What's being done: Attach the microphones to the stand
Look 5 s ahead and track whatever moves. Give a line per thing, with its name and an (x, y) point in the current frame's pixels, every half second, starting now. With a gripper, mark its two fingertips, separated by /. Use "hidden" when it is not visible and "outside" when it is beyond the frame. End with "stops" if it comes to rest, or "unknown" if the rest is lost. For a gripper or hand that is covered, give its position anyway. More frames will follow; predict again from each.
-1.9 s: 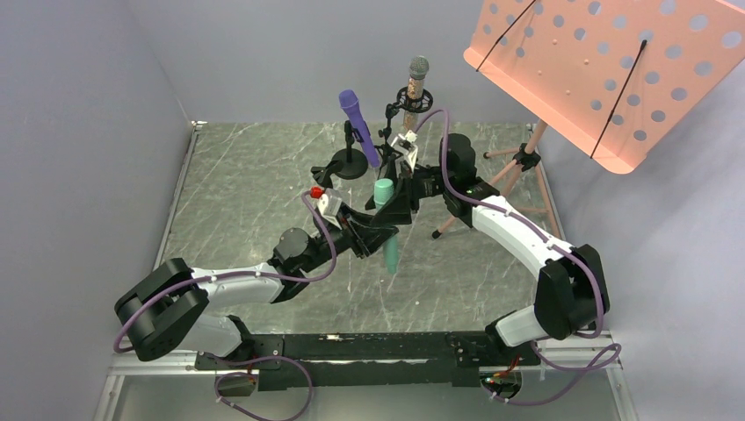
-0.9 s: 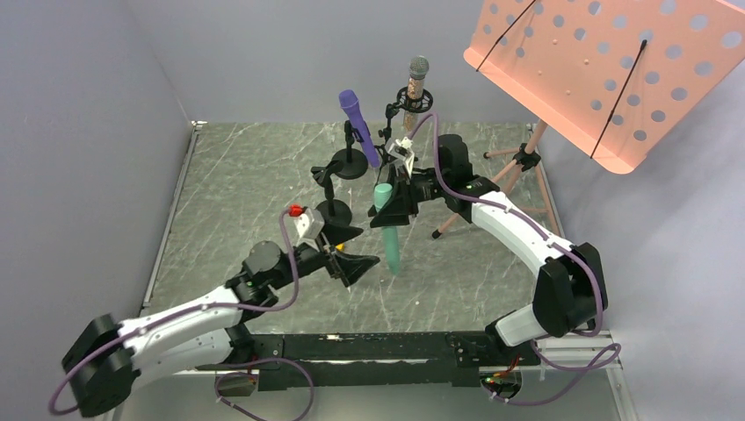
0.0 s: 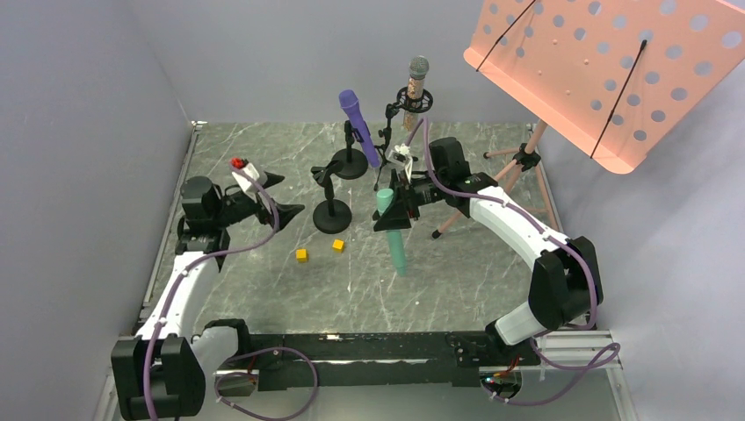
teal microphone: (392, 230) (392, 231) (393, 230) (395, 230) (396, 229) (388, 195) (365, 156) (353, 152) (353, 163) (350, 166) (343, 166)
robot's left gripper: (284, 178)/(303, 205) (302, 165)/(318, 195) (318, 165)/(332, 194) (318, 161)/(333, 187) (324, 172)/(330, 181) (325, 173)/(330, 182) (326, 173)/(331, 183) (325, 173)/(330, 183) (326, 174)/(331, 184) stops
robot's right gripper: (373, 228)/(372, 218) (374, 228)/(372, 219) (375, 228)/(373, 218) (376, 227)/(375, 217) (376, 227)/(375, 217) (374, 209)/(375, 197) (342, 158)/(347, 145) (326, 151)/(331, 137) (318, 167)/(322, 154) (320, 173)/(322, 159) (316, 175)/(314, 160)

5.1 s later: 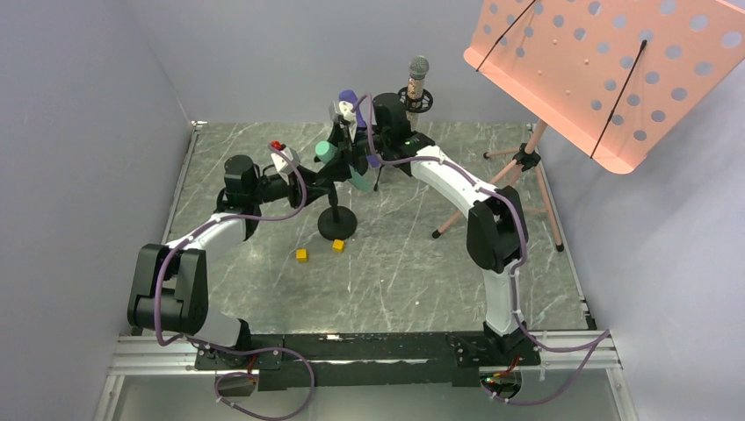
robot's left gripper: (325, 179)/(329, 189) (325, 180)/(330, 190) (326, 182)/(330, 191) (327, 182)/(331, 191) (319, 172)/(334, 196) (307, 171)/(325, 199) (298, 198)/(321, 219) (305, 193)/(328, 210) (317, 196)/(336, 212) (331, 188)/(344, 202) (334, 191)/(338, 196)
robot's right gripper: (315, 176)/(313, 162) (315, 177)/(311, 163) (313, 176)/(310, 164) (311, 175)/(310, 163) (313, 184)/(310, 163) (324, 190)/(324, 165) (338, 183)/(340, 157) (374, 195)/(383, 171) (397, 217)/(401, 189) (398, 225)/(400, 197) (400, 226)/(402, 199)

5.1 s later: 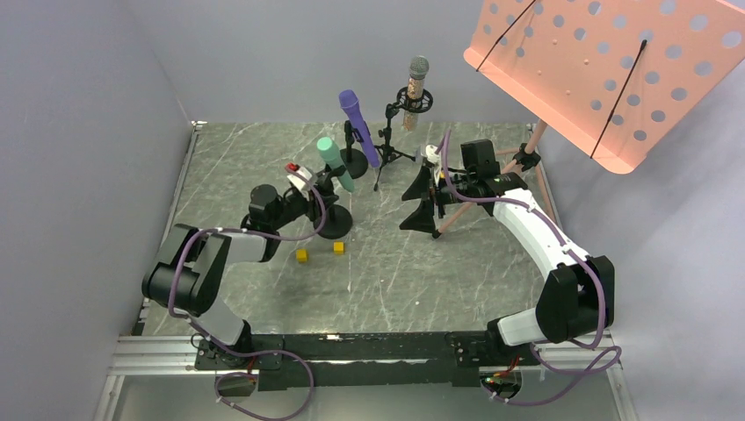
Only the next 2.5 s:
teal microphone: (334, 163) (313, 128) (301, 109) stops
black round-base microphone stand: (332, 206) (314, 173) (304, 154) stops
robot's left gripper: (333, 190)/(337, 194) (300, 130)/(305, 133) (303, 138)/(309, 141) (286, 144)/(310, 155) (243, 154)/(275, 158) (241, 207)/(274, 217)
robot's right gripper: (400, 226)/(402, 198) (402, 225)/(404, 198) (403, 225)/(405, 199) (404, 225)/(406, 199) (414, 206)/(429, 178) (450, 192)/(482, 176)

